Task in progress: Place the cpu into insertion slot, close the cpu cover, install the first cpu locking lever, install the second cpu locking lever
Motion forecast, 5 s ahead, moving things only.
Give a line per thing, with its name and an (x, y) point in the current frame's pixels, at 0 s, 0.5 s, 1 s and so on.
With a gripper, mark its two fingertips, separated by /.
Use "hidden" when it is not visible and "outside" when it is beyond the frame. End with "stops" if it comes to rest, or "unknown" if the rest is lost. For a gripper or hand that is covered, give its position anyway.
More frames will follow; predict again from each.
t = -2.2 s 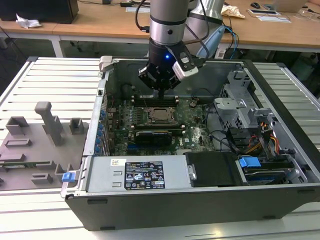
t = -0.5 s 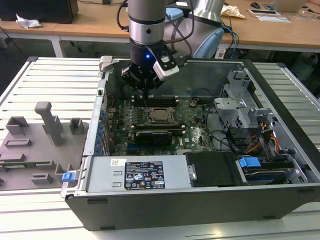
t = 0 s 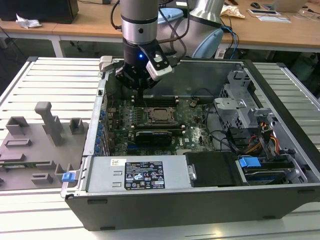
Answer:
metal CPU locking lever: (143, 99) (143, 99) (143, 99) (144, 99) (145, 99) (146, 99) (147, 98) (148, 98) (152, 99) (157, 103) (158, 104)
gripper: (140, 99)/(140, 99) (136, 98)/(136, 98) (136, 97)/(135, 97) (135, 95)/(135, 95) (137, 95)/(137, 95) (141, 95)/(141, 95) (142, 95)/(142, 95) (144, 95)/(144, 95) (147, 95)/(147, 95) (149, 95)/(149, 95) (151, 95)/(150, 95)

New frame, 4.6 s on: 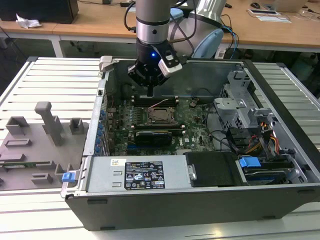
gripper: (149, 95)/(149, 95) (151, 95)/(151, 95) (154, 96)/(154, 96) (155, 95)/(155, 95) (156, 97)/(156, 97) (157, 99)/(157, 99) (158, 99)/(158, 99) (160, 100)/(160, 100) (161, 101)/(161, 101) (163, 102)/(163, 102) (164, 103)/(164, 103)

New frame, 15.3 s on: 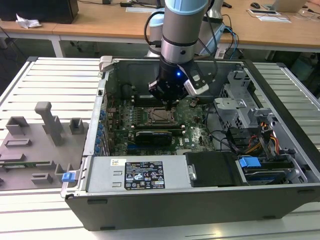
gripper: (168, 109)/(168, 109) (168, 111)/(168, 111) (168, 115)/(168, 115) (166, 119)/(166, 119) (158, 120)/(158, 120) (156, 121)/(155, 121) (153, 120)/(152, 120) (151, 122)/(151, 122) (151, 123)/(151, 123) stops

